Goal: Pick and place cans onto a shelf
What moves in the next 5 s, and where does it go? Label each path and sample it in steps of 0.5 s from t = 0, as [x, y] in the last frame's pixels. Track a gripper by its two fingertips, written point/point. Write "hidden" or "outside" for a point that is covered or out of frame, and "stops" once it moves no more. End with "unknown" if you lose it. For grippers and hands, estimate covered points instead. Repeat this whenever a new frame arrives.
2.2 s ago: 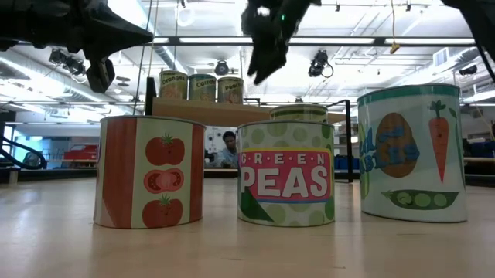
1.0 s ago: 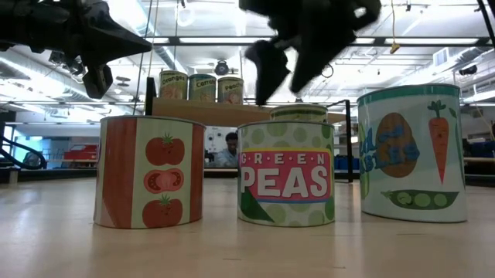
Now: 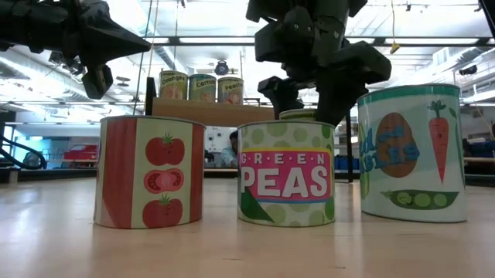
pears can: [306, 153] [295, 107] [282, 60] [284, 63] [282, 74] [280, 86] [278, 98] [278, 98] [278, 98] [277, 98] [268, 98]
robot's right gripper: [318, 140]/[285, 141] [300, 96]/[279, 104] [282, 46]/[271, 59] [282, 51]/[276, 61] [273, 73]/[272, 77] [274, 91]/[274, 95] [271, 89]/[271, 95] [266, 69]/[268, 75] [283, 78]/[289, 82] [296, 88]/[306, 92] [280, 99]/[288, 103]

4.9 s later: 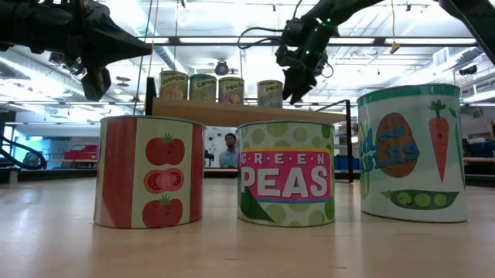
pears can: [270, 98] [262, 98] [260, 98] stops
robot's left gripper: [151, 50]/[151, 48] [151, 50]/[151, 48] [151, 50]/[151, 48] [151, 50]/[151, 48] [151, 50]/[151, 48] [154, 26]/[154, 24] outside [109, 10]/[108, 7] outside outside outside
robot's right gripper: [283, 97]/[291, 102] [270, 95]/[277, 99] [282, 101]/[288, 106] [273, 96]/[279, 101] [272, 97]/[279, 101] [283, 83]/[290, 89] [283, 69]/[287, 80] [279, 38]/[284, 60] outside/[284, 23] outside outside

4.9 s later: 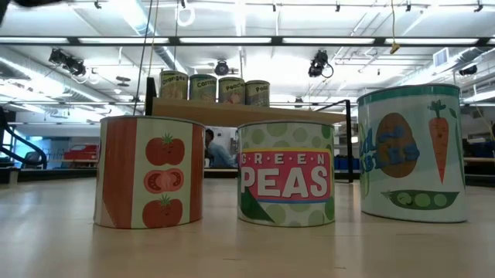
short teal can: hidden hidden hidden hidden hidden hidden hidden hidden [72, 134] [128, 103] [198, 64]
robot's left gripper: outside outside outside outside outside outside outside outside [58, 130]/[58, 130] [175, 84]/[175, 84] [208, 52]/[208, 52]

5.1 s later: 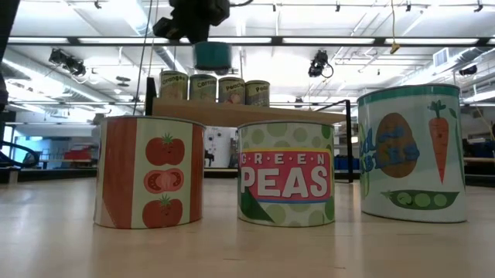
short teal can: [212, 56] [183, 77] [175, 85] [174, 85] [173, 85] [172, 86] [174, 92] stops
robot's left gripper: [203, 55]/[203, 55] [176, 71]/[176, 71] [170, 77]/[170, 77] [172, 79]/[172, 78] [174, 79]/[174, 79] [175, 79]/[175, 79] [176, 80]/[175, 79] [180, 60]/[176, 56] [167, 81]/[160, 79] [175, 84]/[166, 84] [178, 88]/[172, 86]

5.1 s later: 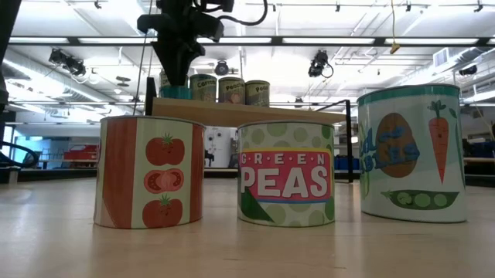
robot's left gripper: [180, 88]/[174, 87] [182, 95]/[177, 95] [179, 95]/[178, 95] [177, 95]/[178, 95] [181, 96]/[182, 95] [187, 93]/[197, 91] [183, 84]/[189, 81] [181, 79]/[175, 77] [169, 88]/[162, 87] [169, 90]/[163, 90] [166, 92]/[166, 91]

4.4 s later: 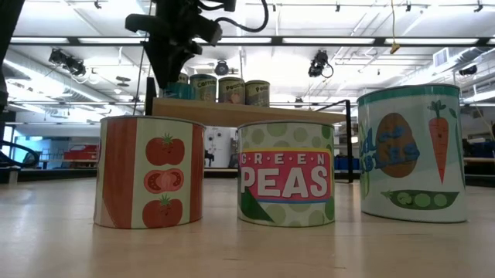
robot's left gripper: [170, 90]/[163, 89] [166, 91]/[164, 90] [170, 94]/[173, 93] [173, 94]/[174, 94] [174, 94]/[174, 94] [176, 93]/[176, 93] [185, 93]/[186, 93] [184, 94]/[191, 93] [179, 91]/[185, 90] [176, 68]/[179, 64] outside

